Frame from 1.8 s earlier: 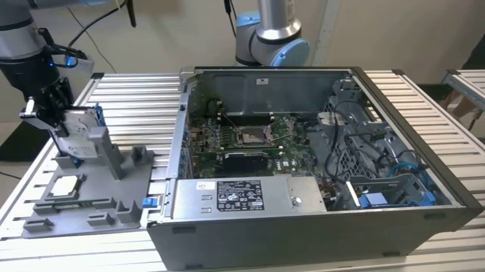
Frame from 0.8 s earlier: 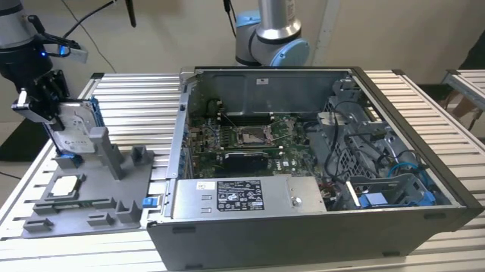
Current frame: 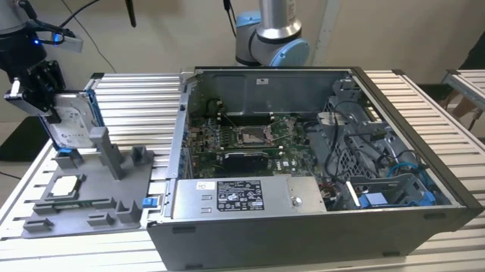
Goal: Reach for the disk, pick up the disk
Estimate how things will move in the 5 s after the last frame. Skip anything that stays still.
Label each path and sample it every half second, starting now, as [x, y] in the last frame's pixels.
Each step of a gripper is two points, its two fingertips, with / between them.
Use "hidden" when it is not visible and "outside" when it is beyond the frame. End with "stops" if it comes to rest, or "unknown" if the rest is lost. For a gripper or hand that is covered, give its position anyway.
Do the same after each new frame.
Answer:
hard disk in blue caddy: [73, 121] [70, 116] [68, 112] [65, 106] [62, 99] [59, 93] [56, 87] [53, 80] [51, 74] [47, 67] [44, 61]
gripper: [64, 126]/[64, 126] [61, 121]/[61, 121] [59, 117]/[59, 117] [56, 111]/[56, 111] [53, 104]/[53, 104] [49, 99]/[49, 99] [46, 93]/[46, 93] [43, 86]/[43, 86] [40, 80]/[40, 80] [37, 74]/[37, 74] [34, 67]/[34, 67]

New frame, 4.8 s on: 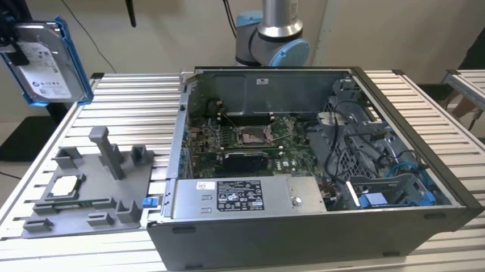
hard disk in blue caddy: [45, 63] [43, 57] [40, 51] [38, 45] [35, 39] [33, 33] [31, 29] [28, 24] [26, 19] [24, 15] [27, 13]
gripper: [35, 70]/[35, 70] [32, 63]/[32, 63] [29, 56]/[29, 56] [26, 49]/[26, 49] [23, 43]/[23, 43] [21, 37]/[21, 37] [19, 31]/[19, 31] [16, 23]/[16, 23] [12, 17]/[12, 17] [10, 12]/[10, 12] [10, 12]/[10, 12]

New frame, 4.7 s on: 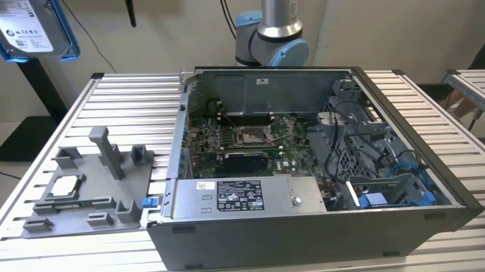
hard disk in blue caddy: [23, 13] [29, 13] [35, 12] [41, 12] [47, 12] [54, 12] [59, 12] [65, 12] [71, 12] [83, 12] [91, 12]
gripper: [10, 12]/[10, 12] [11, 12]/[11, 12] [21, 12]/[21, 12] [31, 12]/[31, 12] [40, 12]/[40, 12] [45, 12]/[45, 12] [51, 12]/[51, 12] [55, 12]/[55, 12] [64, 12]/[64, 12] [77, 12]/[77, 12] [86, 12]/[86, 12]

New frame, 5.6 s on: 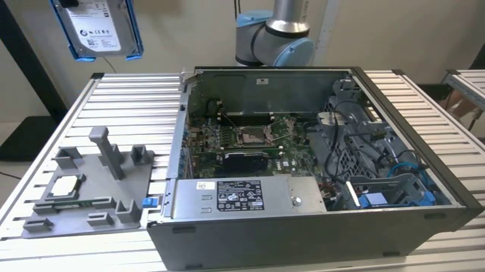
hard disk in blue caddy: [96, 12] [103, 12] [109, 12] [116, 12] [124, 12] [131, 12] [137, 12] [143, 12] [149, 12] [155, 11] [162, 11]
gripper: [92, 12]/[92, 12] [99, 11]/[99, 11] [106, 11]/[106, 11] [114, 11]/[114, 11] [123, 11]/[123, 11] [131, 11]/[131, 11] [135, 11]/[135, 11] [141, 11]/[141, 11] [148, 11]/[148, 11] [156, 11]/[156, 11] [164, 11]/[164, 11]

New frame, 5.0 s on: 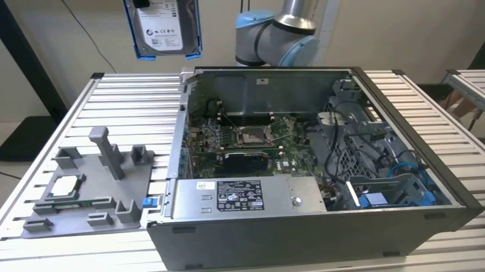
hard disk in blue caddy: [162, 11] [170, 11] [178, 11] [185, 11] [192, 11] [199, 11] [206, 11] [212, 11] [220, 11] [228, 11] [236, 11]
gripper: [164, 11]/[164, 11] [173, 11]/[173, 11] [182, 11]/[182, 11] [189, 11]/[189, 11] [196, 11]/[196, 11] [204, 11]/[204, 11] [211, 11]/[211, 11] [218, 11]/[218, 11] [225, 11]/[225, 11] [232, 11]/[232, 11] [240, 11]/[240, 11]

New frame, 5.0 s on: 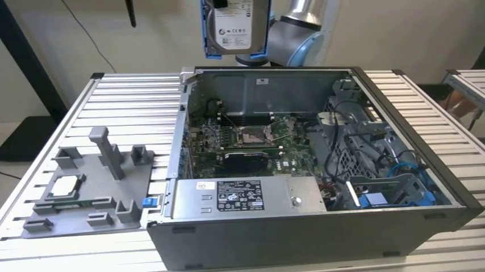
hard disk in blue caddy: [236, 11] [244, 11] [252, 11] [261, 11] [270, 11] [280, 11] [290, 11] [299, 11] [307, 11] [316, 11] [324, 11]
gripper: [240, 11]/[240, 11] [247, 11]/[247, 11] [255, 11]/[255, 11] [264, 11]/[264, 11] [274, 11]/[274, 11] [284, 11]/[284, 11] [293, 11]/[293, 11] [302, 11]/[302, 11] [309, 11]/[309, 11] [318, 11]/[318, 11] [325, 11]/[325, 11]

